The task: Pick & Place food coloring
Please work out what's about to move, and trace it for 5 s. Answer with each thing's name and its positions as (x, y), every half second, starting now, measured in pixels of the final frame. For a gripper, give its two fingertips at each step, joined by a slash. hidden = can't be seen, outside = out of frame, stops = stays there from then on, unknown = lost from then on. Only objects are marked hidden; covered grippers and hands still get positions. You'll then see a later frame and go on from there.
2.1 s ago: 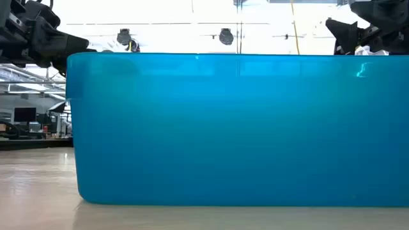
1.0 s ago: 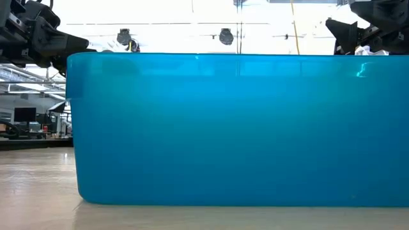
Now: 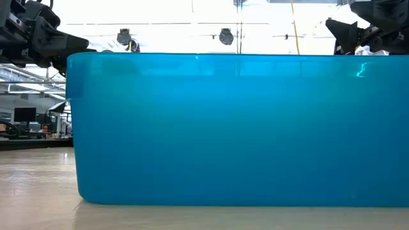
robot's right gripper: (346, 23)/(326, 37) (346, 23)/(326, 37) (346, 23)/(326, 37) (346, 23)/(326, 37) (346, 23)/(326, 37) (347, 23)/(326, 37) (346, 23)/(326, 37) (346, 23)/(326, 37) (346, 23)/(326, 37) (338, 22)/(322, 40) (332, 25)/(318, 44)

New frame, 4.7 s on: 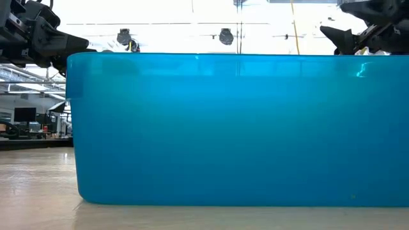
robot's right gripper: (334, 24)/(319, 42) outside/(323, 20) (282, 3)/(270, 20) (281, 101)/(269, 104) (295, 139)/(283, 135) (295, 146)/(283, 144) (291, 158)/(278, 153) (298, 167)/(283, 159) (296, 166)/(288, 162) (295, 138)/(291, 137) (263, 54)/(258, 55)

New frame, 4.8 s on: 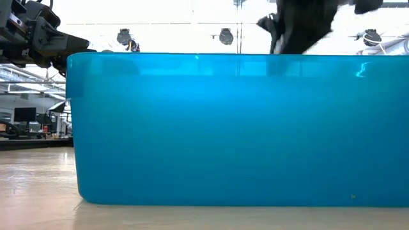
translucent blue plastic bin: (246, 130) (246, 130) (246, 130) (246, 130) (245, 126) (238, 105) (232, 103) (227, 128) (238, 118) (258, 124) (265, 132)
robot's right gripper: (272, 74)/(268, 74) (272, 56)/(265, 59) (282, 101)/(273, 103) (272, 103)/(264, 106) (200, 131)/(196, 131) (190, 168)/(188, 166) (186, 141)/(184, 141) (215, 148)/(211, 150) (254, 166)/(249, 166) (301, 175)/(295, 173) (306, 176)/(297, 173)

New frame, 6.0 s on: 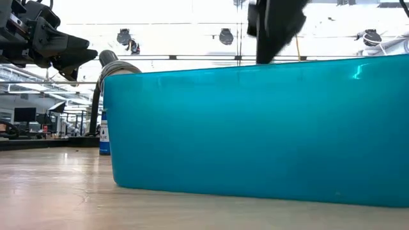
robot's right gripper: (264, 38)/(257, 63) (266, 64)/(266, 70) (279, 126)/(281, 125) (276, 151)/(278, 149) (269, 154)/(272, 153) (270, 154)/(272, 153) (264, 138)/(264, 138) (219, 28)/(220, 31) (191, 98)/(191, 100) (209, 160)/(209, 158) (199, 168)/(199, 165)

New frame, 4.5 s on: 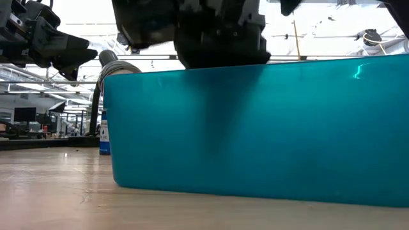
robot's right gripper: (209, 160)/(209, 158) (199, 168)/(199, 165) (194, 97)/(197, 107) (241, 62)/(239, 66) (259, 84)/(260, 81) (270, 113)/(275, 112) (265, 125)/(270, 124) (269, 149)/(272, 147) (264, 158)/(268, 154) stops

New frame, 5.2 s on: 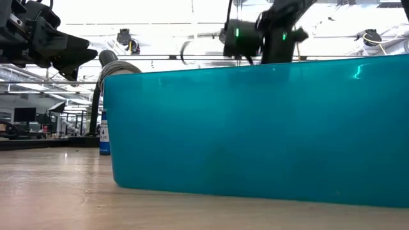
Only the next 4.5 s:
translucent blue plastic bin: (267, 132) (267, 132) (267, 132) (268, 131) (275, 125) (278, 120) (275, 124) (273, 128) (272, 131) (272, 131)
robot's right gripper: (259, 141)/(259, 140) (233, 34)/(233, 38) (310, 98)/(305, 101) (308, 135)/(304, 135) (333, 180)/(328, 179) (324, 178)/(317, 176) (328, 178)/(318, 176) (328, 170)/(316, 172) (304, 119)/(297, 131) (272, 44)/(268, 65)

